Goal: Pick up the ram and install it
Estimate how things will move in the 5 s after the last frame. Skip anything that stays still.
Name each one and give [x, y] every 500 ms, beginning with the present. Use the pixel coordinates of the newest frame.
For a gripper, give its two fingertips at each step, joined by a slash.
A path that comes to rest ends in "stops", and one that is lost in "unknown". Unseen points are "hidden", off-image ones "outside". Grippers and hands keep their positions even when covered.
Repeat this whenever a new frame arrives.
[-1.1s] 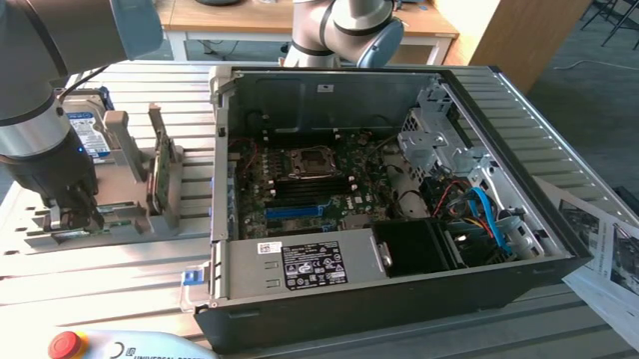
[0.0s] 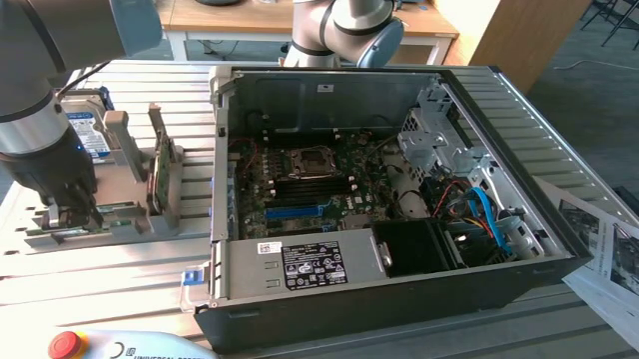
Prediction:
green RAM stick: [79, 230] [77, 229] [76, 227] [75, 225] [74, 224] [73, 223] [72, 221] [70, 219] [67, 216] [65, 214] [62, 211]
gripper: [94, 224]/[94, 225] [93, 223]/[93, 224] [92, 221]/[91, 222] [91, 220]/[90, 221] [90, 218]/[89, 220] [89, 217]/[88, 218] [88, 215]/[87, 217] [86, 213]/[86, 214] [84, 210]/[84, 212] [82, 208]/[82, 209] [80, 204]/[79, 206]

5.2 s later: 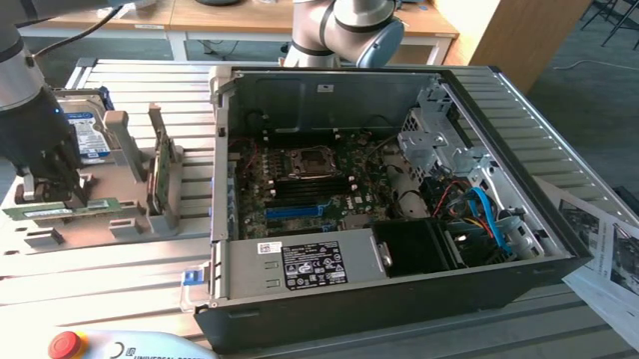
green RAM stick: [61, 209] [57, 205] [54, 200] [50, 195] [46, 190] [42, 185] [39, 180] [35, 176] [31, 171] [27, 166] [24, 161]
gripper: [79, 203]/[78, 204] [76, 199]/[75, 200] [72, 194]/[72, 195] [69, 189]/[69, 190] [66, 184]/[65, 186] [62, 179]/[62, 181] [58, 174]/[58, 176] [54, 168]/[54, 170] [51, 163]/[50, 165] [48, 159]/[47, 161] [45, 156]/[44, 157]

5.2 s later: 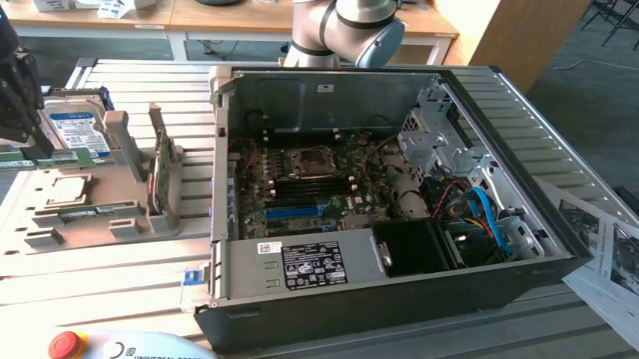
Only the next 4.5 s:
green RAM stick: [23, 160] [20, 156] [17, 152] [14, 148] [10, 142] [7, 137] [5, 134] [6, 133] [7, 133] [13, 132]
gripper: [43, 154]/[43, 155] [40, 150]/[39, 151] [37, 145]/[36, 147] [32, 140]/[32, 141] [28, 134]/[27, 136] [23, 128]/[23, 130] [21, 125]/[20, 126] [21, 125]/[20, 126] [24, 125]/[24, 126] [31, 125]/[31, 126]

